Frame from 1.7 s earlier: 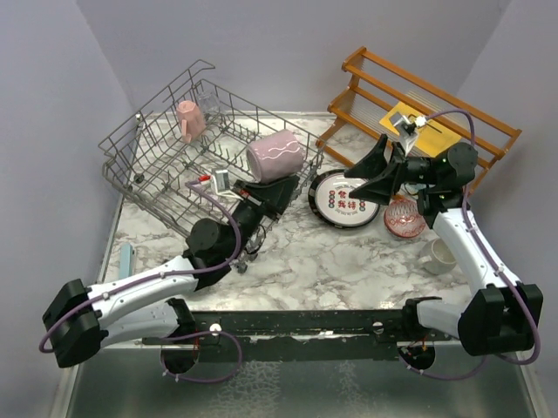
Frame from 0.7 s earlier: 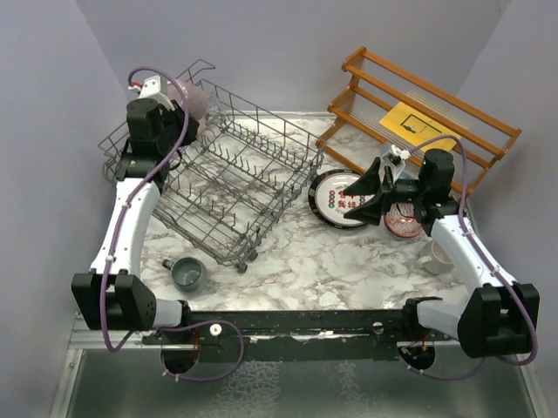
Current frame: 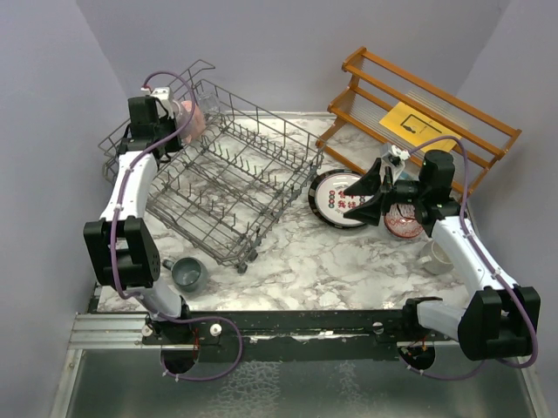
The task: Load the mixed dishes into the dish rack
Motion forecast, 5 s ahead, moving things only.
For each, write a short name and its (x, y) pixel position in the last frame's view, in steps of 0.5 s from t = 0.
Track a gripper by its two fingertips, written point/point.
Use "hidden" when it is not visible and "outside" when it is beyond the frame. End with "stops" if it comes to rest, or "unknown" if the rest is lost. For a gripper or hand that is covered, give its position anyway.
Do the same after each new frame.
lilac patterned mug: (172, 118) (171, 128) (171, 136) stops
robot's left gripper: (175, 140)/(178, 140) (166, 152)/(169, 152) (165, 153)/(168, 153) (166, 157)/(169, 157) (166, 155)/(169, 155) (167, 154)/(169, 154) (168, 154)/(172, 154) (168, 153)/(174, 152) (171, 151)/(177, 149) (175, 148)/(182, 145) (168, 143)/(180, 138)

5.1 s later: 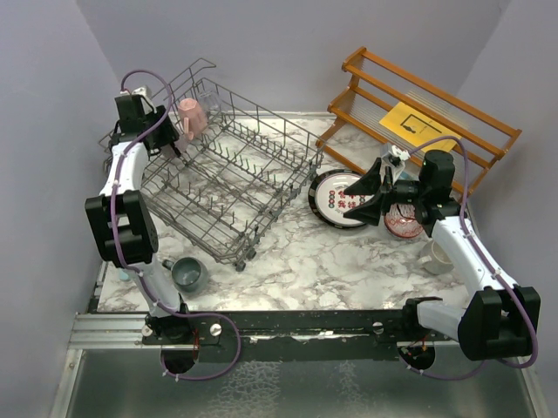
grey-green mug: (187, 274) (187, 274) (187, 274) (187, 274) (187, 274) (187, 274) (187, 274) (187, 274) (186, 272) (174, 268) (163, 260)
robot's left gripper: (164, 139)/(177, 134) (155, 146)/(172, 140) (153, 160)/(178, 149) (175, 172)/(194, 160) (169, 154)/(191, 144) (152, 156)/(180, 146) (141, 164)/(174, 156) (143, 168)/(176, 160) (143, 168)/(176, 160) (137, 163)/(171, 155) (114, 158)/(150, 149)
robot's right gripper: (344, 213)/(344, 191) (344, 213)/(344, 191) (345, 214)/(344, 192) (343, 223)/(337, 196) (288, 229)/(265, 196) (234, 295)/(203, 279) (209, 292)/(185, 275) (208, 293)/(191, 280) (201, 289)/(194, 283) (195, 290)/(192, 287) (176, 283)/(172, 280)

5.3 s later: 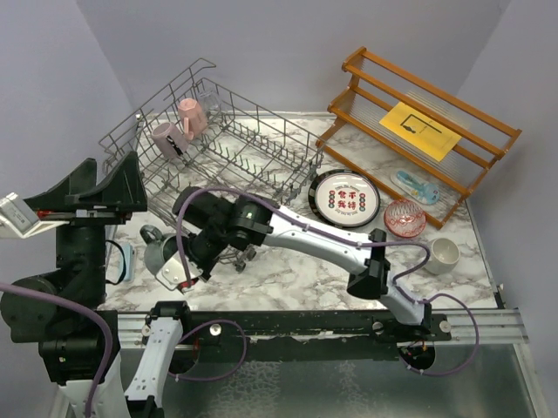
grey-green mug: (160, 253) (200, 234) (266, 185) (289, 174) (292, 172) (292, 172) (293, 173) (295, 173) (291, 170) (278, 162) (268, 154)
robot's left gripper: (94, 155)/(132, 148) (117, 149)/(146, 140) (182, 142)/(195, 128) (226, 151)/(236, 138) (262, 154)/(280, 139) (266, 166)/(284, 151) (274, 164)/(280, 159) (279, 164)/(281, 162) (272, 162)/(275, 159) (259, 149)/(261, 146) (248, 145)/(250, 142)
robot's right gripper: (183, 278)/(179, 274) (221, 259)/(217, 255) (278, 211)/(276, 207) (303, 192)/(300, 189) (305, 185)/(301, 182) (302, 183)/(299, 181) (303, 182)/(300, 179) (306, 183)/(302, 181) (314, 186)/(299, 174) (321, 196)/(309, 179) (318, 179)/(325, 149)

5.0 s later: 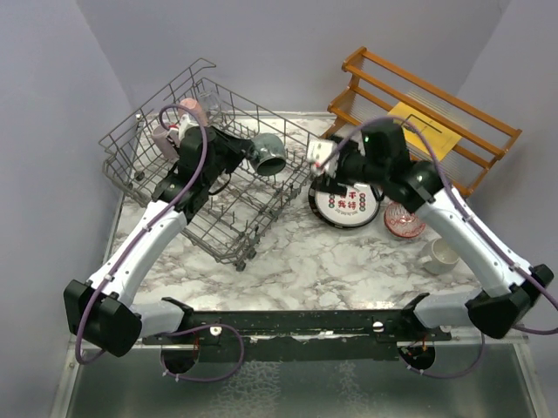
grey-green mug: (267, 154) (281, 158) (293, 162) (296, 161) (296, 157) (300, 156) (299, 166) (300, 166) (301, 165) stops
robot's left gripper: (248, 145)/(250, 142) (251, 151)/(253, 148) (270, 157)/(271, 154) (275, 160)/(276, 156) (280, 160)/(280, 157) (288, 162)/(289, 156) (295, 164)/(296, 157) (290, 175)/(291, 157) (270, 175)/(271, 150) (292, 178)/(291, 152) (300, 177)/(298, 159)
robot's right gripper: (319, 182)/(325, 152) (301, 176)/(311, 152) (302, 175)/(316, 153) (303, 162)/(312, 151) (306, 154)/(313, 148) (312, 149)/(317, 144) (311, 155)/(313, 153) (316, 152)/(318, 150) (312, 151)/(313, 149) (311, 147)/(311, 145) (310, 143)/(310, 140)

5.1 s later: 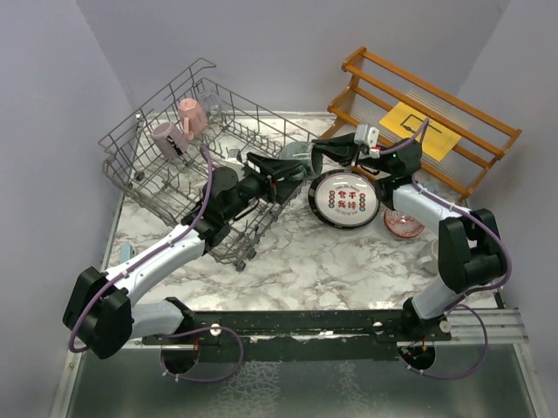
grey-green mug: (301, 161) (303, 160) (291, 160) (256, 152) (209, 134) (162, 138) (149, 147) (145, 154) (148, 159) stops
robot's left gripper: (301, 177)/(300, 161) (304, 176)/(304, 170) (300, 179)/(300, 175) (271, 166)/(270, 163) (219, 151)/(220, 148) (170, 154)/(172, 150) (150, 163)/(154, 160) (147, 170)/(151, 168) (149, 169)/(153, 167) (152, 170)/(156, 168) (145, 166)/(158, 160)
robot's right gripper: (310, 144)/(310, 141) (313, 146)/(314, 143) (313, 158)/(318, 141) (322, 165)/(324, 132) (334, 213)/(334, 185) (335, 212)/(337, 185) stops

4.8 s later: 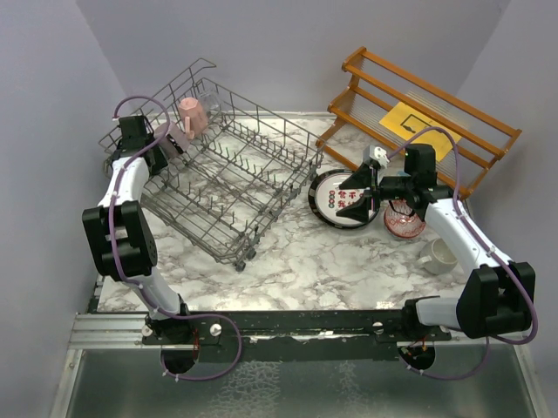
robot's left gripper: (147, 170)/(159, 164) (142, 159)/(156, 152) (140, 161)/(155, 153) (148, 159)/(161, 152) (154, 154)/(166, 147) (150, 148)/(163, 141) (164, 131)/(178, 125) (183, 118)/(197, 117) (183, 120)/(196, 120) (186, 124)/(195, 124) (188, 121)/(198, 120)

